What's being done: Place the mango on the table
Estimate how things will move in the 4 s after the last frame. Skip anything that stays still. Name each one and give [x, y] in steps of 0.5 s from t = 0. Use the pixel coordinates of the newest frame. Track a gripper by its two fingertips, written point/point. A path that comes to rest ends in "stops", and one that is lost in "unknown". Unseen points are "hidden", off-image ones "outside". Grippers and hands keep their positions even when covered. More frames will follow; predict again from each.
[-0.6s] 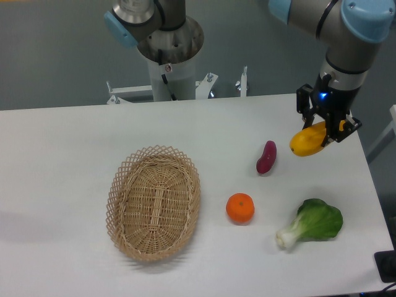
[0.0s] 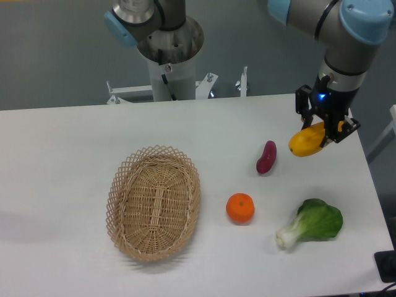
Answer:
yellow mango: [312, 138] [307, 147] [297, 157] [271, 163] [238, 153] [223, 146] [213, 140] stops
gripper: [321, 142]/[307, 131] [318, 144]/[305, 134] [307, 163]/[294, 153] [277, 167]/[266, 157] [238, 155]/[230, 145] [227, 156]/[218, 144] [235, 163]/[217, 139] [270, 175]/[247, 151] [320, 170]/[288, 145]

